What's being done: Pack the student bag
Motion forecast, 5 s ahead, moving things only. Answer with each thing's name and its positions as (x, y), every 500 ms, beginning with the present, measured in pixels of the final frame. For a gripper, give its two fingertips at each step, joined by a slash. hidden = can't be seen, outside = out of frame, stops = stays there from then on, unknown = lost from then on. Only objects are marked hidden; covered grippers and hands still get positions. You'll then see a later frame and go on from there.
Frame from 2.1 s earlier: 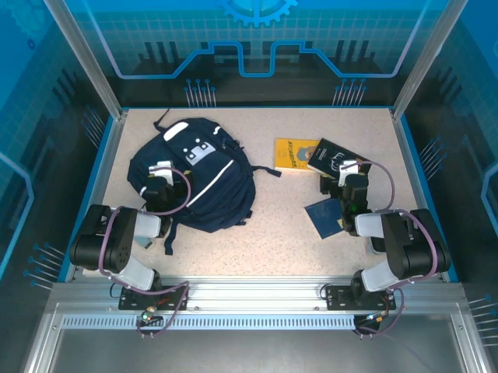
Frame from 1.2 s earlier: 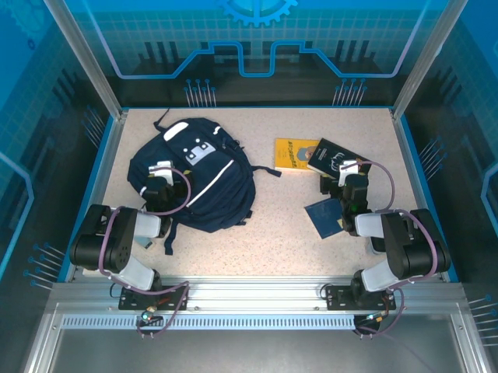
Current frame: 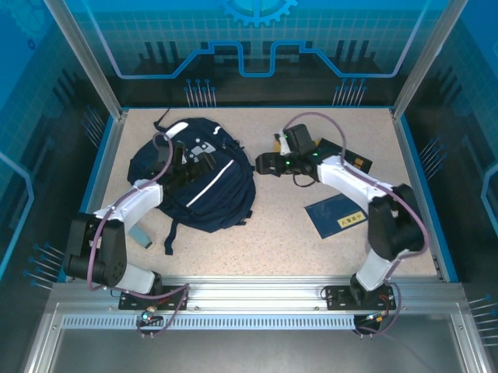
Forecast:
navy backpack: (195, 175) (195, 175) (206, 175) (220, 175) (225, 175) (223, 174) (219, 175) (212, 175) stops
robot's left gripper: (190, 175)/(210, 162) (189, 195)/(206, 181) (200, 183)/(217, 171) (202, 174)/(226, 169) (234, 188)/(257, 196) (239, 191)/(253, 198) (240, 191)/(242, 193) (214, 178)/(215, 179) (207, 175)/(208, 175) stops
robot's right gripper: (260, 166)/(284, 164) (233, 169)/(250, 171) (247, 196)/(264, 198) (257, 188)/(280, 190) (295, 185)/(318, 193) (296, 188)/(318, 196) (294, 188)/(315, 196) (264, 187)/(278, 184) (252, 183)/(257, 179) (247, 179)/(250, 176) (245, 180)/(247, 179)

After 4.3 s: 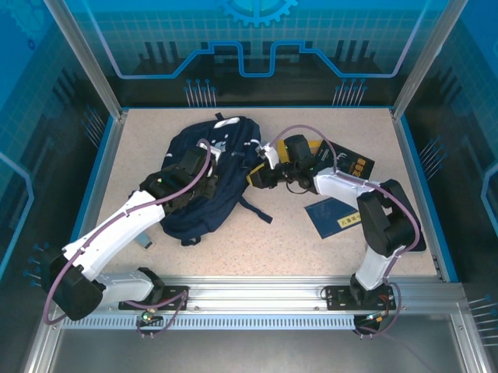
navy backpack: (210, 176) (211, 176) (211, 176) (212, 176) (221, 172) stops
robot's left gripper: (206, 175)/(208, 176) (206, 174)/(207, 175) (205, 173)/(206, 174) (222, 171)/(224, 171) (211, 160)/(234, 162) (218, 180)/(232, 187) (225, 187)/(231, 191) (230, 182)/(230, 183) stops
robot's right gripper: (247, 178)/(251, 174) (245, 181)/(249, 176) (247, 181)/(248, 181) (238, 208)/(238, 208) (257, 196)/(257, 196) (263, 193)/(264, 192) (265, 194)/(265, 194) (253, 207)/(253, 206) (249, 208)/(262, 201) (256, 177)/(269, 180) (246, 177)/(259, 183)

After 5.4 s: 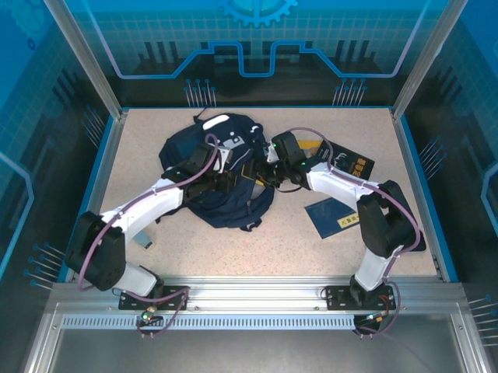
navy backpack: (219, 169) (210, 164) (209, 163) (209, 163) (207, 163) (205, 163) (208, 163) (210, 162) (215, 162) (218, 160) (219, 159)
robot's left gripper: (227, 178)/(232, 179) (221, 194)/(234, 194) (226, 203)/(235, 201) (228, 202)/(234, 201) (223, 198)/(231, 196) (222, 196)/(223, 196) (214, 198)/(214, 198) (208, 203)/(208, 203) (224, 203)/(225, 203) (236, 198)/(236, 198) (220, 203)/(221, 203)
robot's right gripper: (243, 174)/(251, 179) (234, 172)/(236, 174) (231, 171)/(233, 172) (232, 171)/(233, 172) (229, 169)/(230, 170) (226, 169)/(227, 170) (235, 173)/(236, 173) (238, 169)/(245, 171) (258, 181)/(270, 190) (251, 197)/(259, 203) (263, 193)/(264, 193)

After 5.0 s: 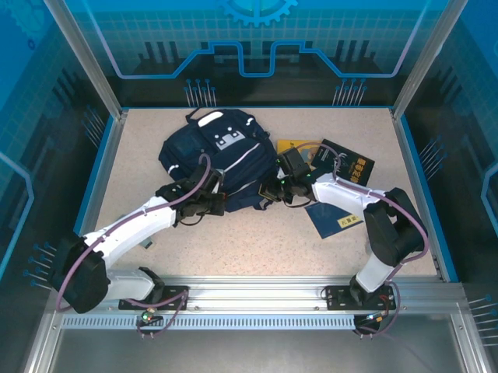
navy backpack: (219, 159) (219, 159) (219, 159) (219, 160) (219, 161) (218, 161) (213, 160) (209, 159) stops
blue book with yellow label: (336, 215) (336, 215) (336, 215) (336, 215) (336, 215) (334, 216) (324, 218) (314, 221) (312, 221) (311, 222) (303, 221)
robot's left gripper: (220, 203)/(220, 203) (201, 201)/(201, 201) (185, 194)/(185, 193) (162, 188)/(175, 181) (180, 182)/(200, 174) (211, 191)/(225, 185) (183, 182)/(197, 174) (181, 178)/(197, 170) (237, 199)/(259, 198) (273, 207)/(294, 209) (274, 214)/(290, 215)
robot's right gripper: (263, 193)/(264, 193) (265, 193)/(267, 193) (266, 192)/(267, 193) (252, 197)/(256, 199) (266, 186)/(284, 191) (298, 192)/(316, 200) (301, 200)/(319, 206) (279, 217)/(294, 219) (318, 208)/(334, 216) (329, 223)/(340, 230) (318, 221)/(323, 224)

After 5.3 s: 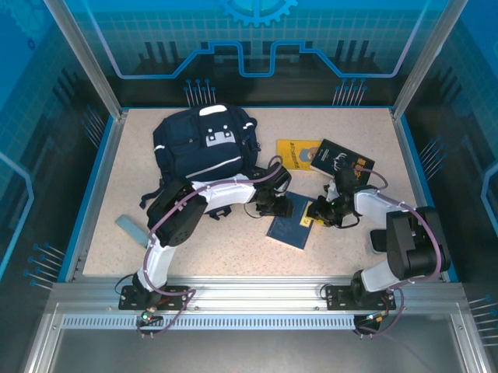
blue book with yellow label: (293, 220) (293, 220) (291, 220) (290, 217) (281, 201) (267, 184) (261, 181) (255, 165) (249, 149) stops
robot's left gripper: (275, 215)/(287, 216) (274, 215)/(284, 216) (274, 215)/(283, 216) (273, 214)/(283, 216) (241, 186)/(264, 181) (244, 186)/(260, 178) (254, 176)/(259, 173) (251, 167)/(253, 166) (242, 144)/(243, 143) (237, 132)/(238, 130) (236, 135)/(236, 133)
robot's right gripper: (308, 216)/(313, 220) (308, 219)/(317, 223) (306, 217)/(311, 218) (309, 216)/(309, 216) (294, 193)/(294, 194) (281, 181)/(281, 181) (280, 177)/(281, 177) (283, 166)/(296, 173) (271, 162)/(281, 175) (258, 152)/(262, 162) (259, 147)/(260, 153)

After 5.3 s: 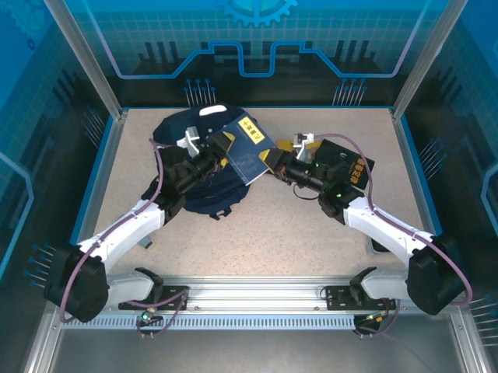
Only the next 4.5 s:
navy backpack: (206, 159) (206, 159) (206, 159) (214, 164) (218, 167) (219, 169) (220, 172) (221, 175) stops
blue book with yellow label: (248, 148) (263, 166) (271, 174) (289, 173) (308, 177) (315, 182) (308, 181) (296, 184) (261, 189) (240, 166)
robot's left gripper: (230, 148)/(233, 137) (194, 180)/(218, 171) (206, 190)/(228, 187) (235, 202)/(256, 199) (235, 185)/(256, 188) (232, 187)/(245, 194) (235, 183)/(237, 184) (220, 160)/(221, 160) (224, 158)/(225, 159) (223, 157)/(223, 157)
robot's right gripper: (261, 155)/(262, 156) (276, 170)/(278, 171) (282, 177)/(284, 178) (299, 177)/(301, 178) (322, 181)/(324, 182) (324, 187)/(326, 188) (324, 188)/(326, 189) (309, 185)/(311, 186) (272, 196)/(274, 197) (238, 167)/(240, 168)

